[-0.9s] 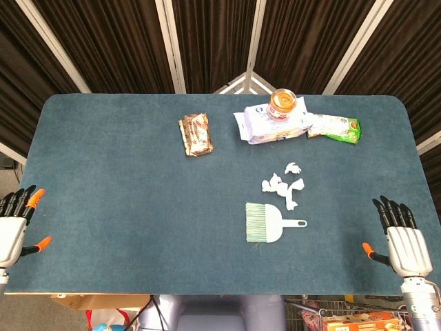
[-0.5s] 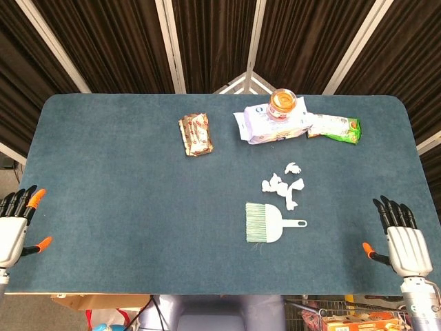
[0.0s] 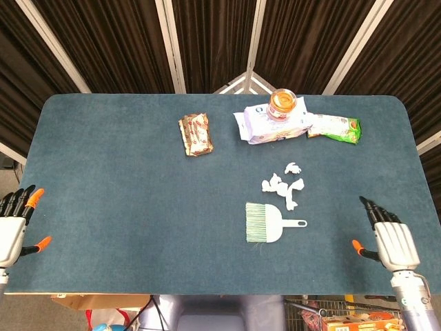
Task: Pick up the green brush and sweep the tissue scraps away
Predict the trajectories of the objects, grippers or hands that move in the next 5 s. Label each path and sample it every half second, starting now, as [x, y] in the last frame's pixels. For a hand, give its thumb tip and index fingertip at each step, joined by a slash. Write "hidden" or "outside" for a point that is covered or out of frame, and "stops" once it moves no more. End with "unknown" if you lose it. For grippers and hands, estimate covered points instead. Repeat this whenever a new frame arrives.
green brush: [274, 223] [274, 223] [274, 223] [274, 223] [274, 223] [274, 223] [273, 222] [268, 213] [267, 201] [294, 184] [307, 176]
crumpled tissue scrap: [275, 185] [275, 185] [275, 185] [275, 185] [275, 185] [275, 185] [275, 185] [275, 185] [275, 185] [290, 180] [305, 175]
long twisted tissue scrap: [294, 194] [294, 194] [294, 194] [294, 194] [294, 194] [294, 194] [294, 194] [294, 194] [294, 194] [300, 195] [307, 196]
right robot hand: [354, 241]/[360, 197] [319, 239]/[314, 213] [298, 237]/[295, 217] [296, 231]/[294, 214] [292, 229]/[291, 212] [293, 229]/[291, 214] [294, 224]/[292, 210] [289, 214]/[286, 200] [287, 201]/[282, 185] [314, 184]/[309, 168] [328, 176]/[323, 160]

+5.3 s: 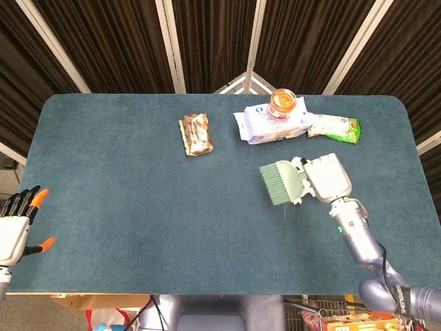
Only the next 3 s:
green brush: [289, 181] [285, 190] [326, 173] [346, 163] [310, 185] [266, 222] [257, 232]
small tissue scrap: [298, 163] [298, 163] [297, 159] [295, 153] stops
crumpled tissue scrap: [305, 175] [305, 172] [313, 167] [324, 163] hidden [324, 164] [324, 164]
long twisted tissue scrap: [307, 195] [307, 195] [318, 189] [330, 180] stops
right robot hand: [309, 181]/[303, 163] [302, 189]/[294, 177] [341, 174]/[337, 156] [361, 165]/[357, 147] [331, 185]/[327, 169] [289, 219]/[284, 201] [278, 228]/[266, 197]

